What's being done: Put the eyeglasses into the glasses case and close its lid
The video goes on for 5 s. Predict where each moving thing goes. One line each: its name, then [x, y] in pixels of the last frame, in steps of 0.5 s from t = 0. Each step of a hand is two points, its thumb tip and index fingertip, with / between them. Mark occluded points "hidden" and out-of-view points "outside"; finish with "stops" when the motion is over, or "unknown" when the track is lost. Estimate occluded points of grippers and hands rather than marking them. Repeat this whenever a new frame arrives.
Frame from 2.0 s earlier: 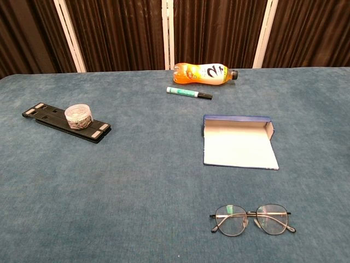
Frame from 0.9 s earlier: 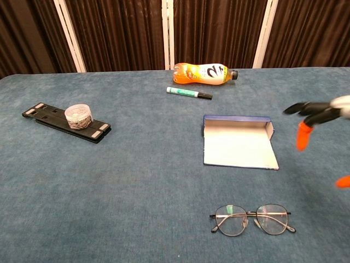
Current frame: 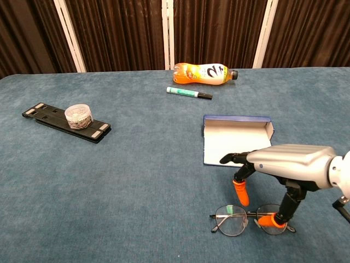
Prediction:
thin-framed eyeglasses: [252, 220] [252, 217] [252, 221] [252, 219] [255, 216] [238, 179] [230, 138] [241, 128] [246, 128] stops
five-fingered robot hand: [260, 221]/[246, 204] [252, 218]/[240, 202] [251, 216]/[241, 202] [253, 218]/[247, 209] [254, 213]/[254, 207] [238, 175]/[238, 170] [228, 136]/[229, 132] [238, 126]/[240, 122] [243, 129]/[241, 123] [249, 124]/[235, 83] [280, 123]/[261, 83]

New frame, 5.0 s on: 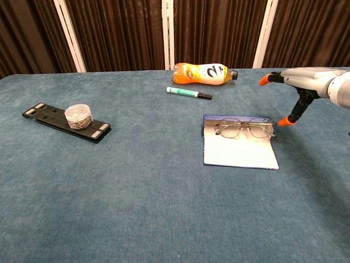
thin-framed eyeglasses: [246, 128] [236, 130] [236, 132] [235, 131] [234, 129] [234, 128] [234, 128] [234, 128] [234, 128] [234, 128] [232, 124]
blue glasses case with white lining: [240, 141] [240, 141] [240, 141] [240, 141] [240, 141] [240, 140] [240, 140] [240, 140] [240, 140] [240, 140] [238, 132]
five-fingered robot hand: [280, 123]/[261, 83] [267, 123]/[250, 87] [257, 125]/[238, 85] [239, 135]/[220, 94] [236, 130]/[221, 90] [238, 135]/[217, 92] [258, 162]/[224, 113] [251, 168]/[218, 122] [247, 169]/[216, 127] [245, 170]/[220, 135] [244, 157]/[226, 140]

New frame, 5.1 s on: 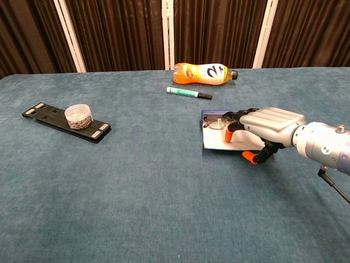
thin-framed eyeglasses: [231, 123] [230, 123] [231, 133] [242, 147] [242, 169] hidden hidden hidden hidden hidden hidden
blue glasses case with white lining: [237, 131] [236, 128] [235, 136] [248, 150] [247, 168] [246, 169] [246, 170] [246, 170] [246, 170] [244, 170] [242, 169]
five-fingered robot hand: [244, 154]/[227, 141] [241, 145]/[229, 135] [244, 141]/[239, 136] [264, 147]/[257, 142] [259, 159]/[251, 156] [250, 159]/[240, 153] [253, 162]/[208, 121] [263, 165]/[215, 119] [266, 182]/[218, 141] [257, 183]/[224, 154] [259, 182]/[221, 148]

